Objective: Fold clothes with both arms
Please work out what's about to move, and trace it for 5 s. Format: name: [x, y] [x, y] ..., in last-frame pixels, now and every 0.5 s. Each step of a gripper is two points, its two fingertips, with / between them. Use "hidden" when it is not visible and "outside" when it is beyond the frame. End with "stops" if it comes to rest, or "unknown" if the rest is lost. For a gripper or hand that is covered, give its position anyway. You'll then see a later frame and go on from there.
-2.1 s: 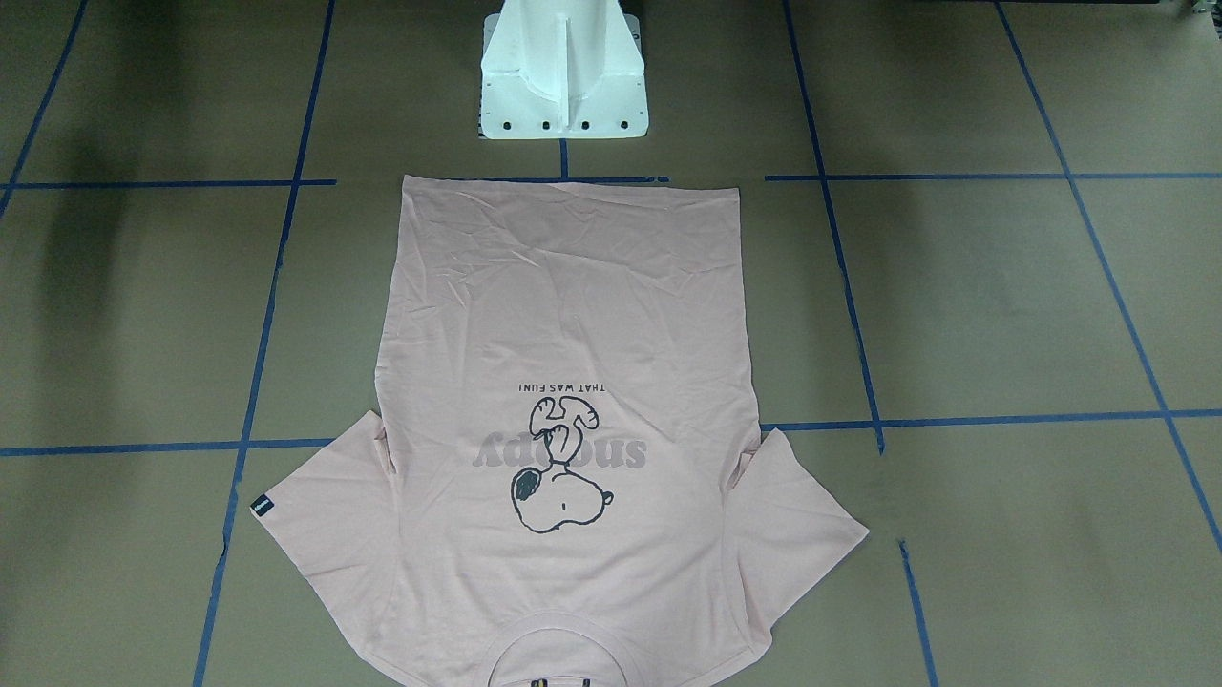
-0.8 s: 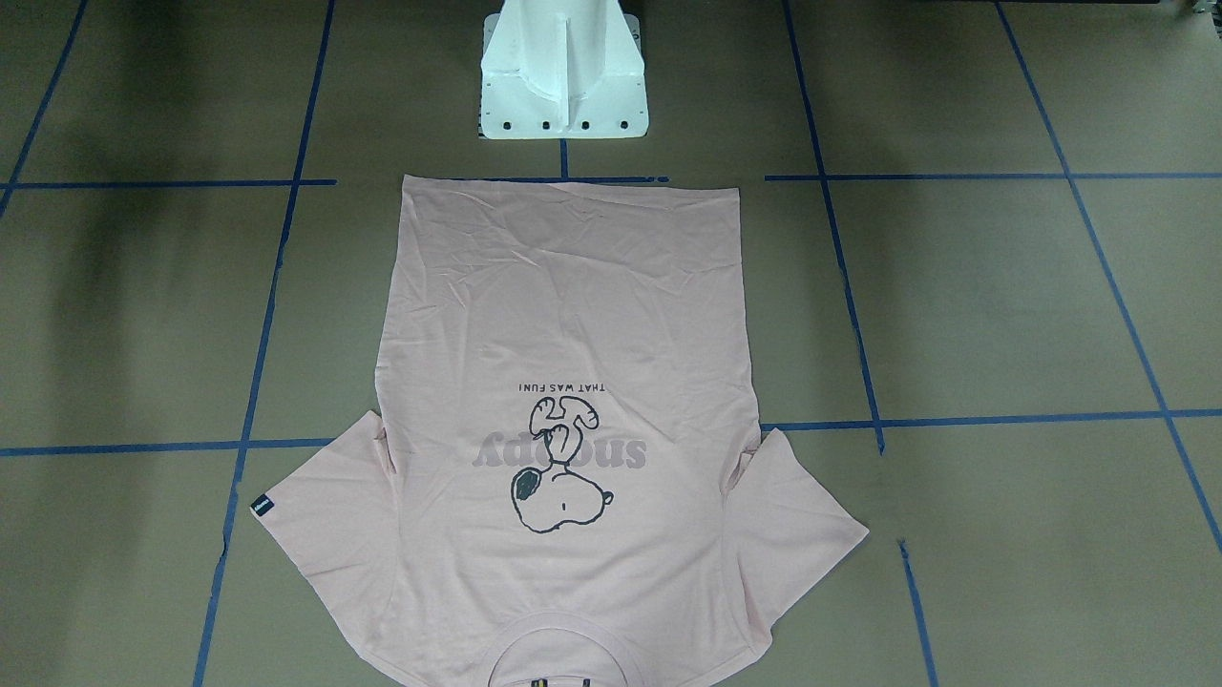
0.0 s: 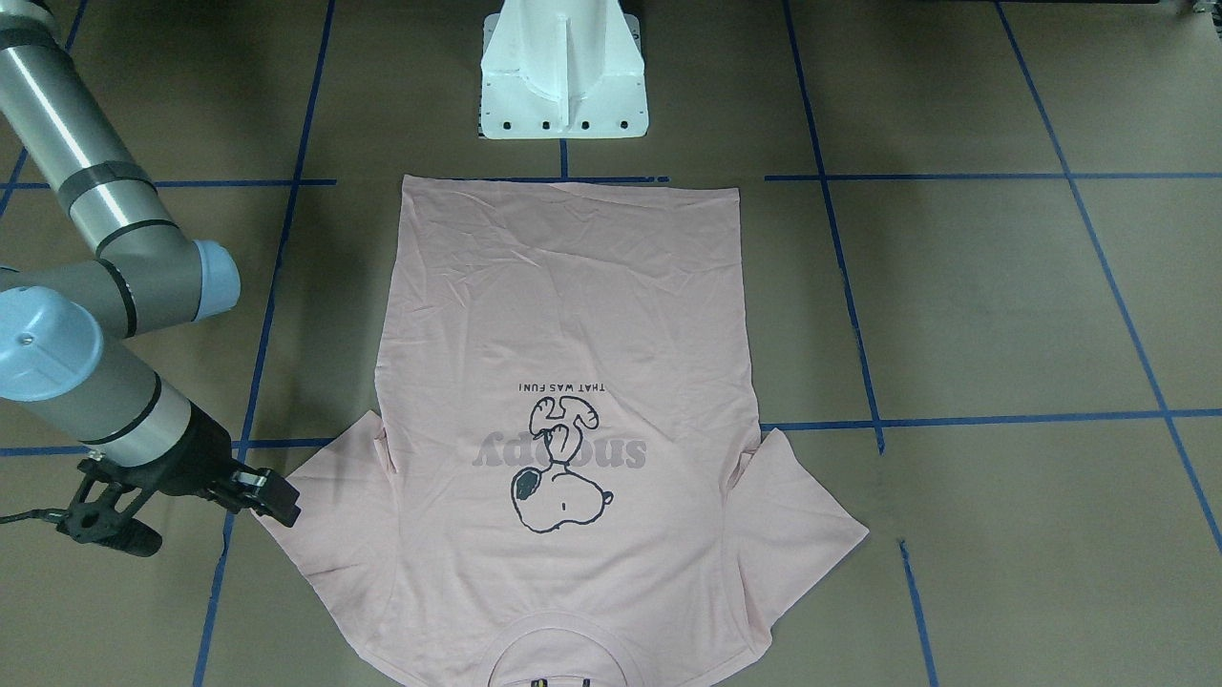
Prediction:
robot's left gripper: outside outside outside outside outside outside outside outside [1089, 422]/[1018, 405] [959, 505]/[888, 495] [892, 523]/[840, 515]
robot's right gripper: [295, 523]/[244, 511] [296, 532]/[253, 519] [282, 528]/[241, 514] [269, 522]/[241, 512] [266, 520]/[265, 519] [331, 532]/[329, 531] [441, 534]/[440, 533] [489, 536]/[445, 526] [463, 541]/[393, 524] [377, 479]/[312, 468] [366, 475]/[301, 465]

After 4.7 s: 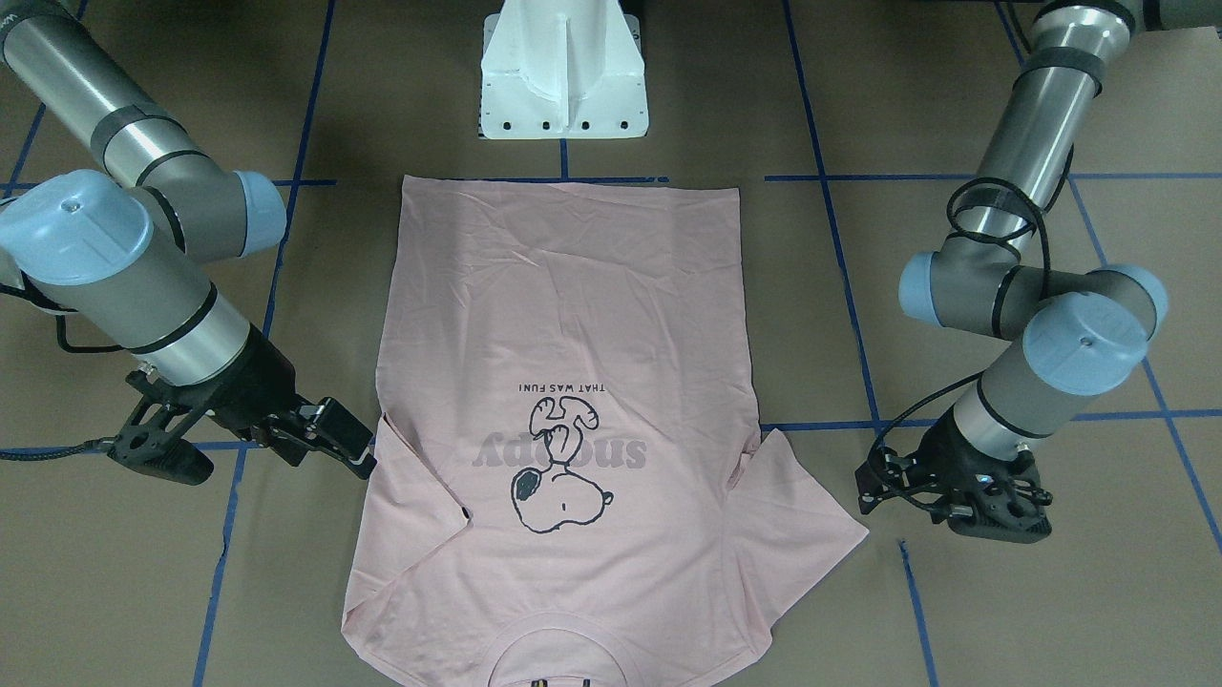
robot's left gripper: [934, 517]/[866, 507] [884, 526]/[840, 520] [861, 534]/[851, 533] [797, 528]/[797, 528] [714, 525]/[713, 525] [702, 543]/[702, 543] [703, 540]/[664, 535] [733, 478]/[668, 465] [796, 401]/[736, 383] [811, 390]/[752, 372] [813, 390]/[755, 374]
robot's right gripper: [371, 474]/[306, 463] [365, 476]/[299, 467] [364, 477]/[298, 468] [365, 478]/[299, 469] [363, 480]/[296, 471] [363, 480]/[297, 471] [369, 480]/[302, 471] [438, 435]/[377, 423] [479, 278]/[426, 265] [449, 204]/[406, 188] [436, 196]/[400, 178]

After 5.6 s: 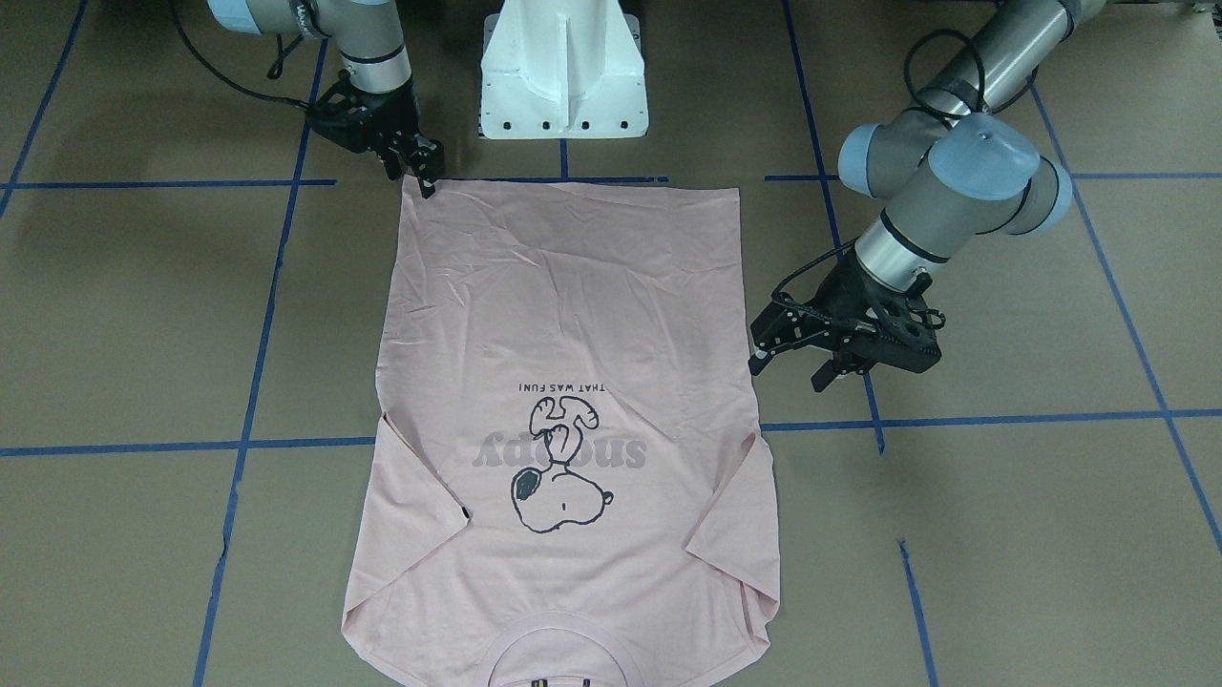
pink Snoopy T-shirt: [565, 445] [565, 444] [565, 443] [565, 443] [565, 443] [565, 443] [564, 433] [562, 414] [560, 395] [563, 416] [568, 448]
robot's left gripper: [811, 390]/[753, 373] [811, 390]/[752, 373] [806, 384]/[749, 370] [778, 293]/[729, 289] [744, 197]/[701, 202] [745, 194]/[706, 203] [735, 195]/[713, 200] [712, 179]/[712, 179] [682, 116]/[682, 116] [678, 161]/[677, 161] [729, 320]/[728, 320]
robot's right gripper: [429, 198]/[397, 181] [426, 191]/[408, 182] [421, 180]/[420, 180] [421, 170]/[420, 169] [424, 169]/[423, 169] [424, 170]/[423, 170] [425, 170]/[424, 169] [420, 166]/[419, 166] [381, 131]/[380, 131] [388, 199]/[387, 199] [379, 363]/[378, 363]

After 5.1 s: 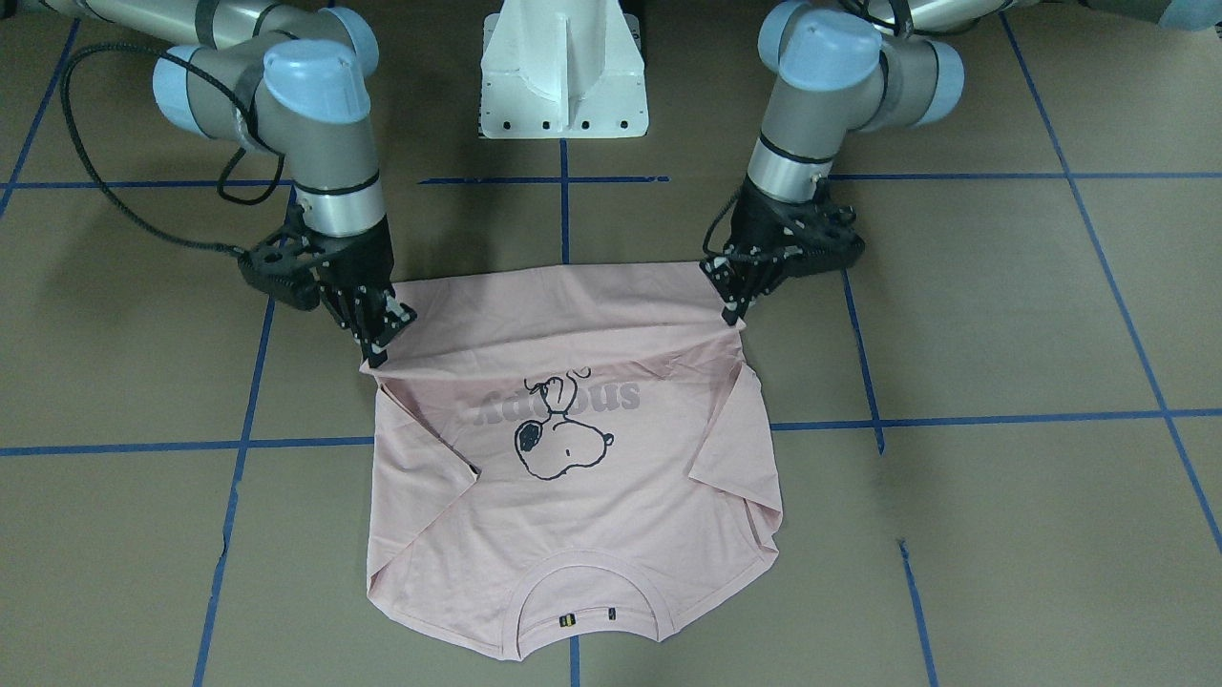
pink Snoopy T-shirt: [569, 452] [570, 464] [571, 475] [571, 478] [571, 478] [571, 479] [571, 479] [571, 479] [571, 479] [571, 479] [530, 429]
robot's left gripper: [738, 342]/[737, 342] [786, 427]/[784, 427] [782, 477]/[781, 477] [780, 497]/[779, 497] [774, 497]/[762, 499] [768, 475]/[739, 476] [761, 460]/[738, 459] [757, 456]/[735, 455] [757, 456]/[735, 455] [756, 455]/[734, 454] [752, 444]/[729, 442]
robot's right gripper: [374, 385]/[373, 384] [365, 497]/[363, 496] [373, 539]/[371, 538] [373, 557]/[372, 557] [385, 562]/[371, 552] [404, 469]/[353, 442] [390, 373]/[343, 347] [390, 366]/[354, 345] [382, 366]/[360, 352] [370, 350]/[370, 349] [367, 242]/[367, 241]

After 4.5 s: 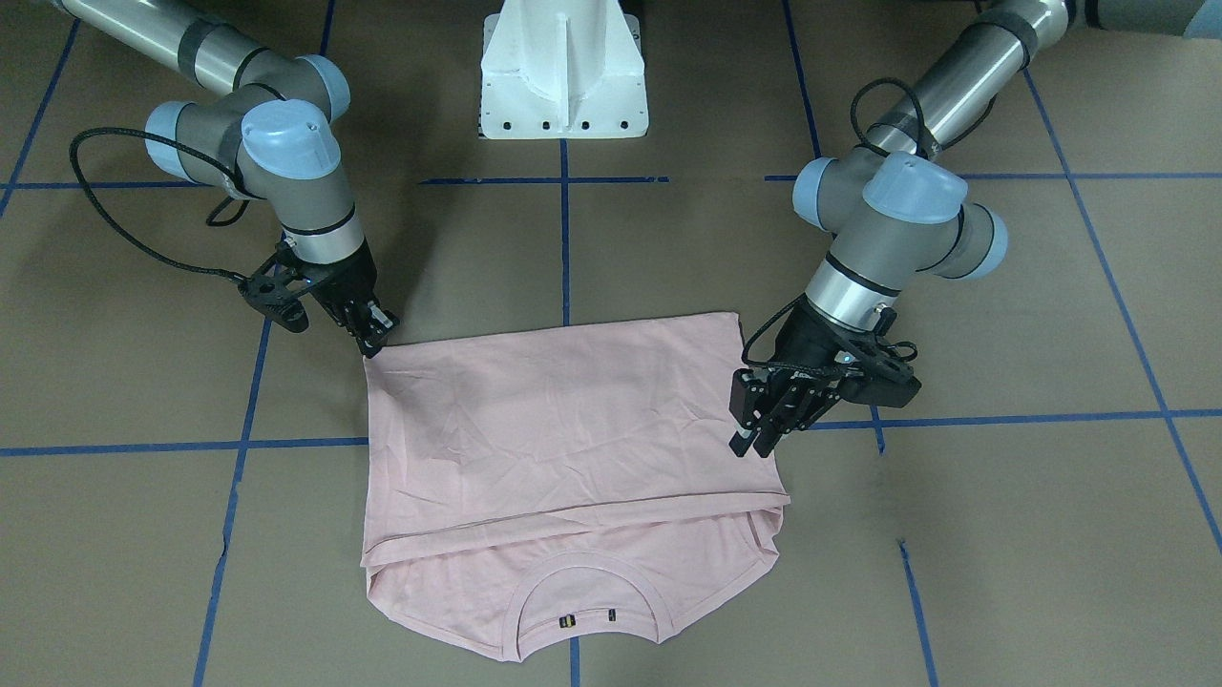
pink Snoopy T-shirt: [571, 479] [528, 426] [501, 381] [483, 341] [468, 307] [468, 307] [468, 307] [468, 307] [468, 307] [497, 330] [535, 359]
robot's left gripper: [756, 455]/[734, 454] [752, 443]/[729, 441] [750, 408]/[728, 406] [724, 354]/[704, 354] [708, 275]/[680, 276] [705, 253]/[675, 261] [692, 259]/[661, 269] [692, 267]/[664, 277] [687, 272]/[669, 279] [678, 276]/[678, 276] [740, 334]/[740, 334]
robot's right gripper: [370, 347]/[369, 347] [369, 235]/[368, 235] [387, 109]/[385, 108] [404, 101]/[369, 88] [348, 194]/[302, 176] [292, 283]/[242, 264] [287, 294]/[236, 275] [289, 296]/[238, 276] [293, 299]/[242, 279] stops

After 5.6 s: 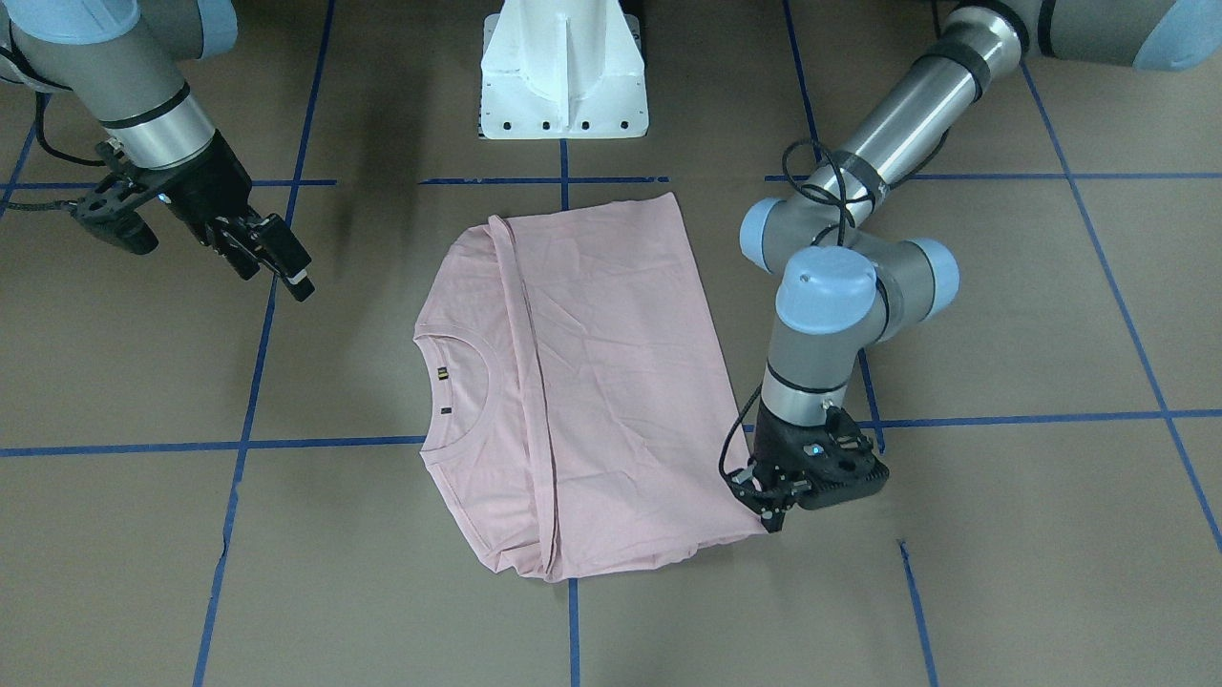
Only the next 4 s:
pink Snoopy T-shirt: [582, 395] [595, 406] [608, 418] [611, 420] [611, 420] [611, 420] [609, 415] [607, 410] [604, 404]
robot's left gripper: [770, 526]/[769, 526] [808, 562]/[792, 565] [806, 488]/[767, 492] [810, 478]/[771, 483] [808, 477]/[770, 482] [808, 476]/[770, 482] [806, 477]/[772, 482] [776, 449]/[744, 455] [726, 310]/[697, 316]
robot's right gripper: [308, 298]/[256, 279] [383, 276]/[329, 263] [505, 221]/[457, 209] [546, 234]/[503, 219] [544, 251]/[505, 235] [538, 256]/[515, 246] [526, 254]/[525, 253] [523, 247]/[522, 247] [519, 227]/[518, 227]

